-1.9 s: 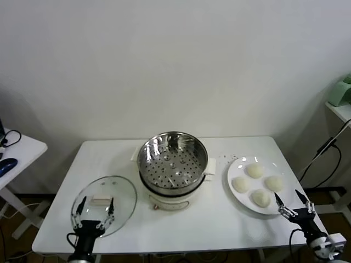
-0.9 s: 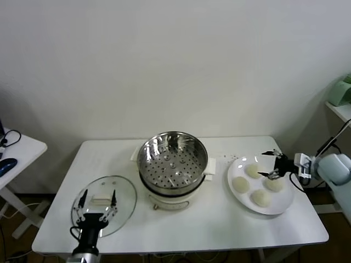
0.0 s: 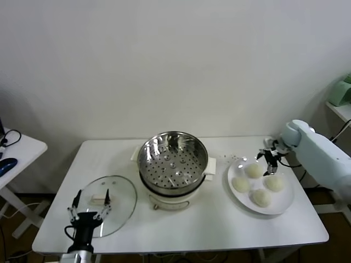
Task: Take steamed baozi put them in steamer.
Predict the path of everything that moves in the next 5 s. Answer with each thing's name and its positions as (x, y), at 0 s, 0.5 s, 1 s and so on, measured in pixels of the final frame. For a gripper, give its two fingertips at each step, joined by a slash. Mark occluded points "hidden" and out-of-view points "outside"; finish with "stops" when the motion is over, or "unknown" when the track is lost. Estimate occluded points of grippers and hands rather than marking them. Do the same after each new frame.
white baozi: (254, 170) (254, 171) (254, 170) (253, 165) (243, 144) (213, 127) (193, 130) (185, 140) (176, 150) stops
robot's left gripper: (79, 192)/(106, 191) (79, 194)/(105, 193) (78, 195)/(104, 193) (77, 196)/(104, 194) (77, 196)/(104, 195) (83, 198)/(109, 197) (84, 198)/(110, 197) (82, 196)/(108, 195) stops
robot's right gripper: (256, 160)/(261, 177) (252, 163)/(257, 179) (252, 165)/(256, 179) (251, 161)/(255, 174) (237, 135)/(245, 147) (198, 121)/(213, 129) (168, 137)/(184, 140) (167, 149)/(183, 151) (166, 152)/(181, 153) (164, 152)/(183, 153) (174, 138)/(194, 141)

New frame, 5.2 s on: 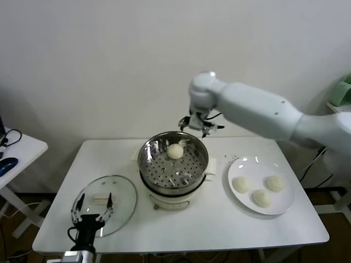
white baozi: (241, 184) (241, 184) (241, 184) (241, 184) (241, 184) (240, 184) (237, 171) (222, 143) (191, 132) (169, 145) (157, 163)
robot's left gripper: (83, 196)/(108, 195) (84, 194)/(110, 194) (82, 197)/(108, 197) (83, 200)/(109, 199) (83, 202)/(109, 201) (84, 203)/(109, 202) (84, 202)/(109, 202) (86, 199)/(112, 199) (88, 194)/(115, 194) (85, 191)/(112, 191) (85, 190)/(112, 190)
robot's right gripper: (189, 132)/(209, 141) (235, 140)/(246, 157) (245, 163)/(253, 181) (240, 176)/(247, 193) (238, 178)/(244, 195) (238, 179)/(242, 192) (237, 168)/(240, 181) (222, 133)/(222, 145) (186, 125)/(187, 138) (162, 149)/(163, 162) (157, 161)/(158, 174)

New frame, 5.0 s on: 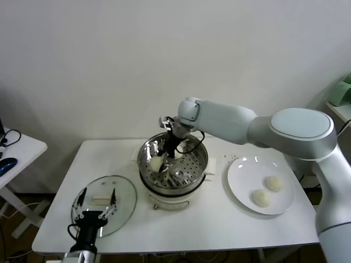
white baozi: (262, 198) (262, 198) (262, 198) (262, 198) (262, 198) (262, 198) (262, 198) (262, 198) (262, 198) (260, 196) (252, 178)
robot's left gripper: (85, 190)/(112, 190) (85, 190)/(112, 191) (84, 190)/(111, 191) (84, 191)/(111, 192) (86, 191)/(112, 193) (87, 193)/(113, 196) (87, 196)/(113, 198) (87, 199)/(113, 201) stops
robot's right gripper: (157, 161)/(158, 174) (158, 160)/(160, 173) (157, 158)/(160, 175) (165, 147)/(170, 164) (203, 138)/(211, 156) (245, 158)/(255, 176) (257, 178)/(267, 196) (257, 188)/(268, 207) (256, 190)/(267, 208) (255, 191)/(264, 207) (248, 178)/(258, 192)

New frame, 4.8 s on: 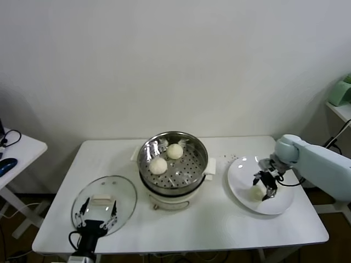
white baozi: (258, 192) (244, 155) (215, 139) (185, 153) (173, 168) (175, 178) stops
robot's left gripper: (88, 200)/(113, 202) (89, 199)/(115, 201) (92, 198)/(117, 201) (94, 197)/(119, 200) (97, 199)/(122, 203) (98, 199)/(123, 204) (98, 200)/(122, 204) (99, 200)/(123, 205) (100, 200)/(124, 204) (97, 195)/(122, 199) (97, 195)/(122, 199)
robot's right gripper: (252, 187)/(261, 202) (238, 153)/(250, 166) (207, 134)/(225, 140) (174, 155)/(192, 155) (163, 171)/(181, 168) (166, 181)/(184, 177) (167, 186)/(185, 182) (166, 185)/(188, 181) (166, 168)/(188, 165) (205, 134)/(224, 147) (260, 146)/(272, 164)

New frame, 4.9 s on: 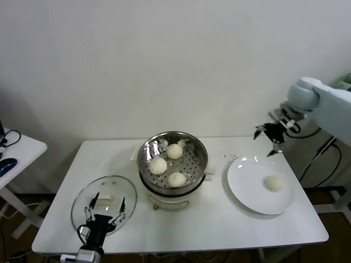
white baozi: (274, 183) (274, 183) (274, 183) (273, 184) (273, 184) (270, 177) (268, 171) (247, 149) (214, 138) (191, 145) (189, 158)
robot's left gripper: (98, 195)/(122, 199) (98, 199)/(122, 203) (98, 201)/(122, 205) (97, 202)/(122, 206) (98, 202)/(122, 206) (98, 203)/(122, 207) (97, 203)/(121, 206) (100, 198)/(124, 202) (107, 192)/(132, 196) (104, 188)/(130, 191) (104, 188)/(129, 192)
robot's right gripper: (252, 140)/(265, 158) (277, 166)/(287, 185) (277, 172)/(285, 191) (270, 174)/(277, 191) (270, 176)/(277, 194) (271, 177)/(277, 192) (270, 174)/(275, 189) (249, 145)/(251, 158) (213, 129)/(215, 142) (188, 141)/(188, 154) (187, 154)/(188, 167)

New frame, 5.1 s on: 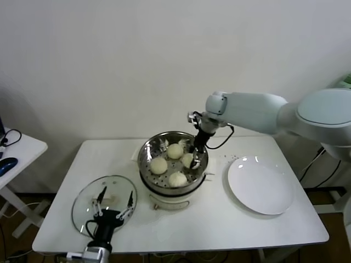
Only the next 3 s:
robot's left gripper: (104, 189)/(130, 192) (104, 190)/(129, 194) (105, 190)/(130, 194) (104, 190)/(129, 193) (97, 188)/(122, 191) (92, 186)/(118, 188) (87, 185)/(113, 186)
robot's right gripper: (188, 156)/(189, 169) (192, 158)/(194, 171) (192, 156)/(193, 172) (189, 150)/(191, 166) (186, 130)/(185, 149) (197, 115)/(187, 133) (228, 115)/(210, 127)

